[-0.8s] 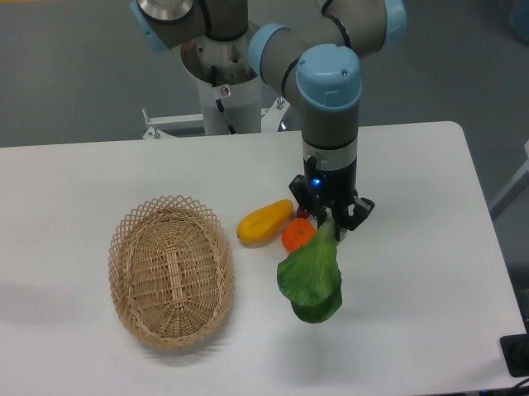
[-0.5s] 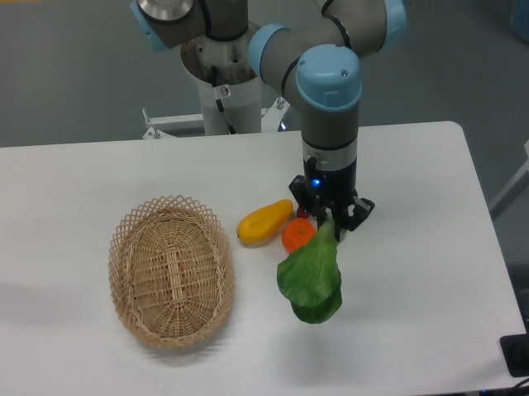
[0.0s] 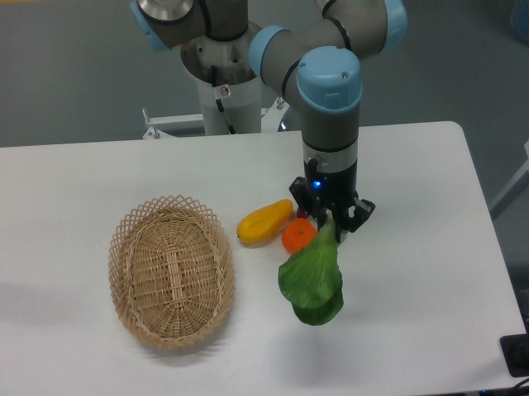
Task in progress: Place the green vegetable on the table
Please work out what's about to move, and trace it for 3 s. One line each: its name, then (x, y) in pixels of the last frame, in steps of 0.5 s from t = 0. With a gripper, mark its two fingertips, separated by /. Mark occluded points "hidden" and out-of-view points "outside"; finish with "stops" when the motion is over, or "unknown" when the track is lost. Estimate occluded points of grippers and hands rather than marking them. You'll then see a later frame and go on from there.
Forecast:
green bok choy: (313, 276) (318, 304) (323, 332) (332, 332) (341, 332) stops
robot gripper: (320, 229)/(340, 238) (319, 257)/(340, 265) (319, 285)/(341, 292) (321, 287)/(350, 296) (322, 290)/(359, 299) (337, 252)/(379, 267) (351, 214)/(400, 235)

